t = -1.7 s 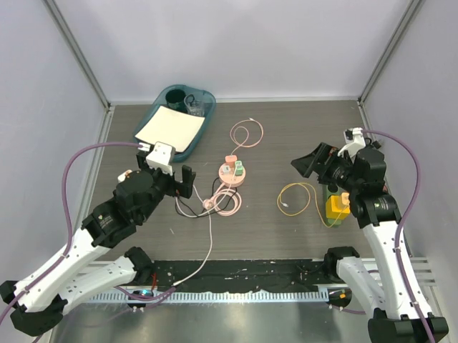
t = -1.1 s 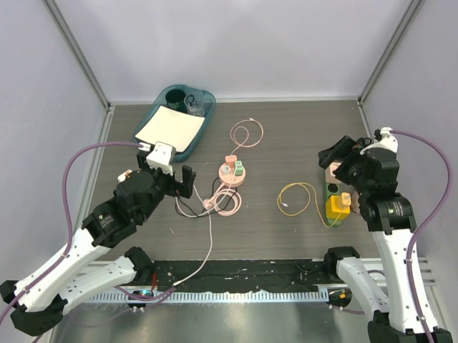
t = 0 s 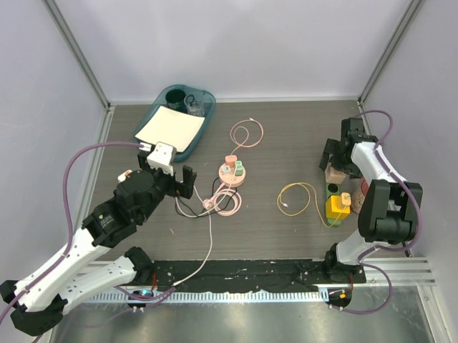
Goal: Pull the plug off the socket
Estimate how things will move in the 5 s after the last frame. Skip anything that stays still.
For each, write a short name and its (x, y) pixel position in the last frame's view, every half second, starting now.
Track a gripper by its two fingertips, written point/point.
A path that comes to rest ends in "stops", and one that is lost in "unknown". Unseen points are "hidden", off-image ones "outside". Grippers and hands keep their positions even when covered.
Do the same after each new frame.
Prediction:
green power strip: (333, 194) (315, 189) (296, 184) (286, 182) (269, 182) (264, 180) (264, 178) (262, 177) (262, 177) (266, 177) (272, 179)
pink cube adapter: (334, 174) (321, 171) (307, 167) (299, 166) (283, 163) (277, 161) (277, 161) (276, 162) (276, 164) (280, 165) (286, 167)
yellow cube adapter: (337, 208) (315, 203) (293, 197) (285, 197) (275, 204) (272, 204) (270, 202) (266, 202) (264, 203) (268, 204) (272, 205)
orange charger plug with yellow cable: (345, 199) (324, 197) (304, 194) (296, 195) (290, 204) (287, 205) (285, 204) (281, 207) (278, 209) (282, 210) (286, 212)
robot's left gripper: (168, 162)/(196, 172) (169, 163)/(197, 173) (171, 163)/(199, 173) (211, 156)/(236, 166) (252, 163)/(271, 172) (253, 163)/(270, 171) (256, 170)/(272, 177) (257, 173)/(270, 179) (261, 174)/(266, 176) (264, 174)/(269, 176) (272, 174)/(277, 177)
robot's right gripper: (325, 170)/(350, 177) (325, 172)/(341, 176) (303, 162)/(317, 169) (293, 161)/(305, 168) (274, 164)/(284, 166) (271, 163)/(280, 164) (272, 162)/(281, 164) (272, 162)/(281, 164) (272, 164)/(281, 167) (276, 166)/(286, 169) (287, 166)/(296, 170)

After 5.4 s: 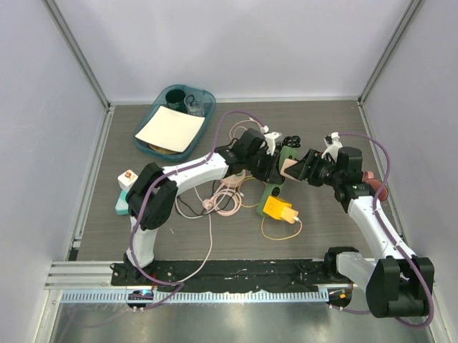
green power strip: (276, 182) (276, 180) (278, 179) (281, 181) (281, 184) (274, 182) (260, 178) (265, 184) (273, 189) (275, 198) (276, 199)
pink cube adapter: (291, 169) (290, 168) (291, 167) (296, 168) (296, 171) (298, 169) (311, 158) (312, 168) (314, 167) (306, 175) (305, 176)
yellow cube adapter: (276, 207) (276, 206) (278, 206) (281, 206) (281, 209) (275, 205) (264, 198) (268, 204) (274, 209) (281, 220) (282, 221)
orange charger plug with yellow cable: (289, 214) (290, 213) (292, 213) (294, 214) (293, 216) (290, 211) (279, 202) (283, 208) (289, 212) (296, 227) (296, 228)
robot's left gripper: (274, 178)/(279, 180) (272, 177)/(278, 179) (274, 177)/(279, 179) (280, 177)/(285, 179) (279, 182)/(285, 183) (269, 178)/(275, 179) (260, 176)/(266, 177) (266, 182)/(272, 182) (275, 187)/(280, 187) (270, 182)/(282, 184) (251, 179)/(272, 188)
robot's right gripper: (288, 170)/(298, 173) (286, 168)/(296, 172) (287, 168)/(298, 170) (293, 168)/(305, 172) (292, 172)/(305, 177) (295, 167)/(307, 172) (307, 157)/(319, 164) (306, 165)/(318, 173) (308, 162)/(322, 172) (312, 155)/(330, 166) (310, 162)/(328, 174)

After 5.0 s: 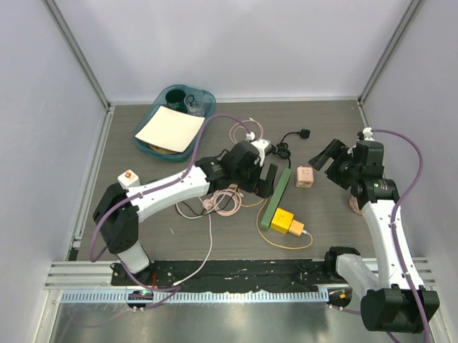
yellow cube adapter: (282, 221) (282, 221) (282, 222) (286, 225) (286, 225) (285, 225) (283, 223) (282, 222) (281, 221) (274, 217) (270, 212)
orange charger plug with yellow cable: (296, 228) (296, 228) (296, 228) (301, 229) (301, 229) (301, 228) (298, 229) (296, 229) (295, 229) (289, 224) (284, 218)
robot's left gripper: (250, 182)/(272, 191) (261, 197)/(283, 210) (267, 204)/(288, 218) (273, 208)/(294, 223) (274, 207)/(296, 220) (275, 207)/(297, 220) (273, 203)/(295, 216) (269, 190)/(291, 201) (271, 194)/(284, 201) (271, 191)/(276, 192) (271, 191)/(275, 192)
robot's right gripper: (311, 161)/(329, 173) (322, 153)/(342, 166) (322, 155)/(342, 168) (321, 158)/(340, 172) (320, 158)/(339, 171) (318, 162)/(337, 175) (317, 165)/(336, 178) (317, 165)/(336, 178) (313, 168)/(332, 179) (295, 189)/(310, 197) (286, 210)/(297, 219)

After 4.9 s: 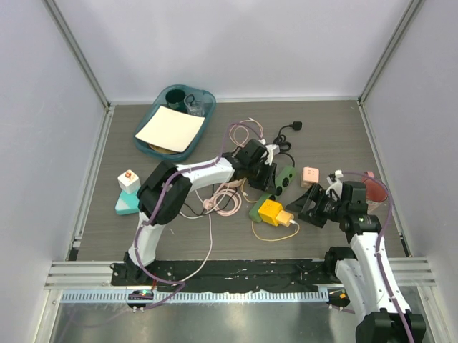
green power strip: (273, 194) (272, 194) (270, 191) (269, 188) (267, 187) (266, 187) (267, 188) (269, 189) (270, 190) stops
orange charger plug with yellow cable: (285, 218) (283, 219) (283, 217) (283, 217) (288, 213) (297, 207) (301, 208) (301, 208) (301, 208) hidden hidden
robot's left gripper: (271, 191)/(275, 192) (270, 190)/(274, 192) (267, 185)/(271, 187) (269, 184)/(273, 186) (263, 184)/(268, 186) (264, 184)/(268, 186) (264, 184)/(269, 186) (266, 186)/(271, 188) (267, 188)/(272, 189) (266, 188)/(271, 189) (271, 186)/(276, 187)
robot's right gripper: (287, 206)/(298, 215) (278, 212)/(288, 221) (279, 214)/(283, 217) (281, 214)/(285, 217) (281, 216)/(285, 218) (295, 204)/(300, 207) (299, 196)/(314, 207) (284, 190)/(298, 202) (270, 204)/(282, 216) (268, 205)/(276, 213) (273, 203)/(282, 211)

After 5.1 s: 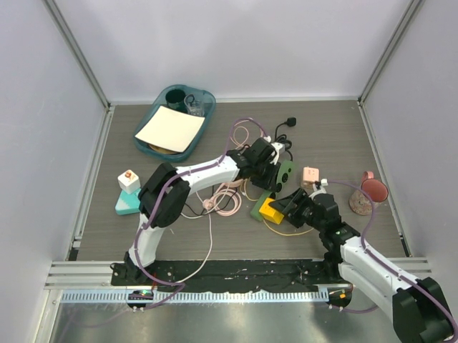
green power strip: (273, 191) (275, 191) (277, 190) (278, 190) (281, 191) (283, 191) (281, 191) (279, 190) (279, 185) stops
yellow cube adapter: (273, 211) (275, 211) (277, 210) (279, 209) (283, 210) (285, 210) (283, 209) (281, 208) (283, 202) stops
robot's left gripper: (269, 187)/(274, 189) (273, 185)/(278, 187) (271, 186)/(276, 188) (272, 185)/(277, 187) (275, 188)/(280, 190) (276, 187)/(282, 189) (274, 187)/(280, 189) (273, 185)/(279, 187) (272, 178)/(277, 181) (274, 180)/(278, 182) (272, 176)/(274, 177)
robot's right gripper: (271, 205)/(278, 212) (275, 203)/(285, 210) (274, 204)/(283, 211) (274, 202)/(285, 209) (279, 206)/(290, 212) (280, 204)/(292, 211) (278, 203)/(289, 211) (277, 201)/(288, 209) (277, 196)/(290, 201) (280, 198)/(293, 203) (276, 191)/(290, 196)

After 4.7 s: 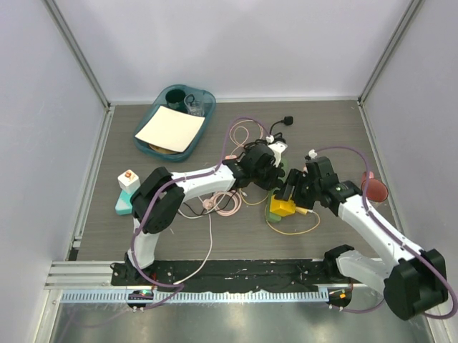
green power strip: (278, 188) (276, 185) (274, 185) (271, 183) (269, 182) (273, 182) (278, 182) (279, 184) stops
yellow cube adapter: (283, 204) (281, 200) (281, 202) (279, 201) (277, 201) (279, 203) (283, 205) (291, 199) (305, 180) (316, 162) (319, 154)
robot's left gripper: (272, 181)/(275, 183) (271, 177)/(273, 178) (251, 161)/(270, 165) (260, 167)/(276, 170) (266, 171)/(276, 173) (274, 170)/(279, 171) (277, 169)/(282, 170) (270, 174)/(275, 176) (273, 173)/(278, 175) (274, 172)/(287, 173) (255, 150)/(276, 155)
robot's right gripper: (277, 197)/(291, 202) (275, 191)/(289, 196) (275, 195)/(288, 199) (272, 193)/(283, 196) (273, 194)/(284, 198) (272, 196)/(284, 201) (279, 197)/(291, 201) (285, 195)/(297, 200) (294, 179)/(308, 185) (319, 153)/(332, 162) (318, 141)/(329, 151)

